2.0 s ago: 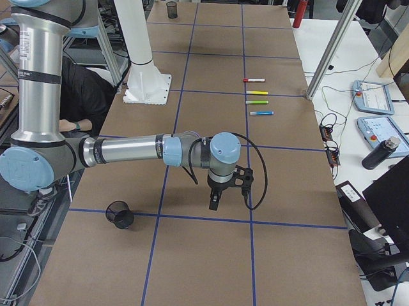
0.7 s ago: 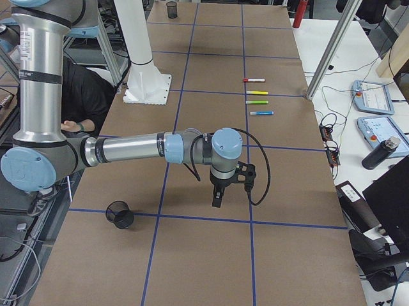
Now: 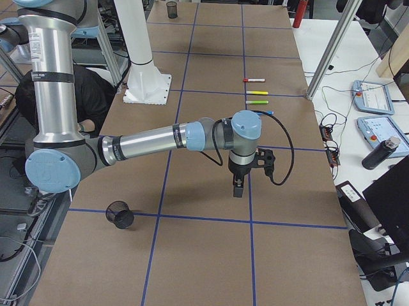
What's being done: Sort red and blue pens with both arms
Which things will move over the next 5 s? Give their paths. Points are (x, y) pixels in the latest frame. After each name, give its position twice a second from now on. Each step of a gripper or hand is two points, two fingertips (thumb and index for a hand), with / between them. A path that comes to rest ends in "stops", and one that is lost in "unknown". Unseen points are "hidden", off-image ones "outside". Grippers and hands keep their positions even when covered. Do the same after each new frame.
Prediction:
hand on the right: outside outside outside (55, 119)/(49, 118) (55, 124)/(50, 124) (55, 124)/(46, 126) (59, 117)/(52, 120) (65, 114)/(56, 118) (63, 115)/(53, 119) (60, 115)/(48, 119) (58, 115)/(46, 118)
robot's left gripper: outside (246, 1)/(244, 6) (257, 17)/(255, 24) (260, 43)/(259, 51) (254, 63)/(255, 71) (252, 71)/(252, 80) (250, 76)/(250, 83) (249, 78)/(250, 83) (249, 79)/(250, 84) (249, 81)/(249, 83) (254, 75)/(254, 76)
robot's right gripper: (237, 175)/(236, 195) (242, 168)/(246, 187) (245, 166)/(250, 185) (253, 149)/(257, 167) (257, 133)/(261, 148) (256, 126)/(260, 140) (257, 127)/(261, 141) (258, 125)/(261, 140) stops

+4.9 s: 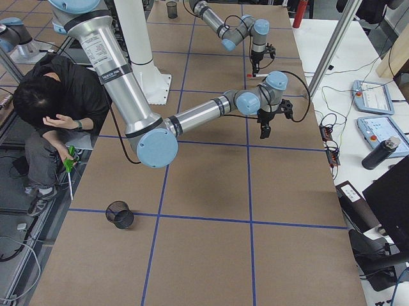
blue pen: hidden hidden (261, 113) (261, 113) (261, 113) (261, 113) (261, 113) (261, 113) (266, 115) (271, 117) (275, 122)
red and white pen: (258, 75) hidden hidden hidden (272, 56) (272, 56) (272, 56) (272, 56) (270, 52) (267, 48) (264, 42)
hand on the left: (72, 158)/(66, 164) (72, 158)/(66, 164) (72, 158)/(66, 164) (72, 158)/(66, 164) (72, 158)/(66, 164) (72, 158)/(66, 164) (72, 158)/(66, 164) (72, 158)/(66, 164) (67, 158)/(62, 164) (61, 157)/(56, 164) (56, 157)/(52, 164)
hand on the right: (57, 115)/(44, 119) (61, 111)/(53, 116) (65, 107)/(61, 114) (66, 110)/(61, 116) (64, 110)/(58, 115) (59, 107)/(53, 112) (59, 104)/(54, 109) (64, 100)/(60, 106) (62, 116)/(61, 126) (59, 134)/(61, 147) (57, 148)/(61, 165)
robot's left gripper: (253, 76)/(253, 78) (259, 68)/(259, 69) (264, 61)/(265, 62) (266, 59)/(266, 60) (266, 58)/(267, 60) (266, 58)/(267, 59) (266, 58)/(267, 59) (266, 58)/(267, 59) (266, 58)/(267, 59) (264, 56)/(264, 57) (259, 44)/(259, 45)
robot's right gripper: (259, 123)/(262, 138) (258, 113)/(259, 126) (259, 103)/(261, 115) (258, 106)/(260, 115) (257, 108)/(260, 116) (254, 110)/(257, 117) (253, 112)/(255, 118) (253, 113)/(255, 117) (256, 110)/(257, 112) (265, 105)/(266, 107) (265, 123)/(266, 125)

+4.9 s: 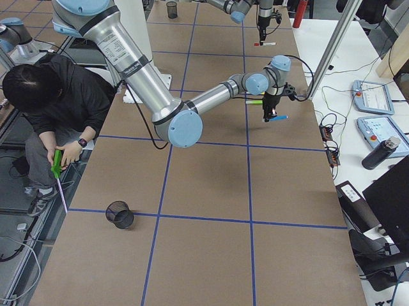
blue pen: (275, 119) (274, 140) (271, 161) (242, 183) (212, 205) (182, 218) (150, 213) (127, 205) (114, 193) (112, 197) (110, 200)
red and white pen: (265, 44) (262, 31) (259, 19) (251, 13) (243, 7) (238, 3) hidden hidden hidden hidden hidden
robot's left gripper: (260, 46)/(260, 48) (257, 34)/(257, 35) (254, 20)/(254, 22) (247, 10)/(247, 11) (239, 7)/(239, 8) (231, 3)/(230, 4) (228, 1)/(228, 3) stops
robot's right gripper: (265, 119)/(266, 121) (264, 138)/(266, 140) (263, 165)/(265, 167) (250, 192)/(252, 195) (216, 216)/(218, 219) (165, 217)/(165, 221) (134, 208)/(133, 213) (116, 197)/(114, 201) (108, 189)/(106, 193) (107, 191)/(105, 195) (107, 194)/(104, 198)

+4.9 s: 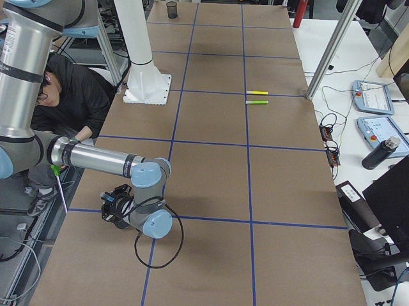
blue pen: (110, 200) hidden hidden hidden hidden (121, 211) stops
robot's left gripper: outside/(227, 0) outside outside outside outside outside outside outside outside outside outside
robot's right gripper: (107, 194)/(104, 198) (105, 193)/(102, 197) (100, 195)/(97, 198) (102, 193)/(96, 199) (115, 188)/(98, 207) (145, 190)/(131, 210) (181, 203)/(169, 224) (211, 212)/(202, 235) (231, 204)/(226, 227) (242, 187)/(238, 210) (243, 181)/(239, 203)

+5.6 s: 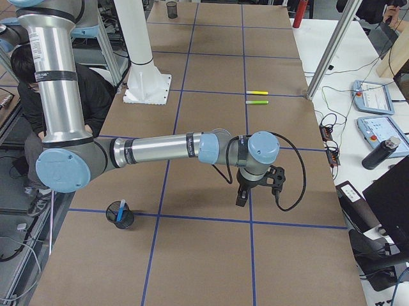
robot's left gripper: outside outside outside outside outside outside outside outside outside outside outside/(235, 3)
robot's right gripper: (244, 180)/(239, 201) (244, 179)/(239, 201) (244, 180)/(239, 201) (245, 180)/(239, 200) (245, 179)/(239, 200) (245, 177)/(239, 198) (245, 177)/(239, 197) (247, 174)/(243, 195) (247, 175)/(245, 196) (247, 173)/(246, 194) (245, 176)/(243, 197)

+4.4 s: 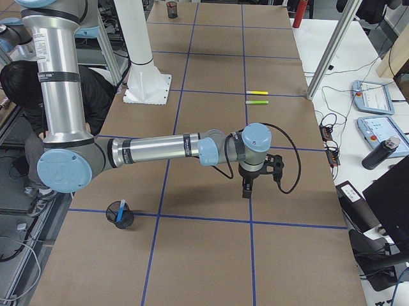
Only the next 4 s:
robot's left gripper: outside outside outside/(234, 4) outside stops
robot's right gripper: (247, 174)/(246, 195) (245, 175)/(243, 196) (242, 180)/(238, 201) (239, 182)/(234, 202) (229, 186)/(223, 207) (226, 189)/(219, 210) (226, 190)/(222, 212) (225, 194)/(223, 216) (225, 194)/(223, 216)

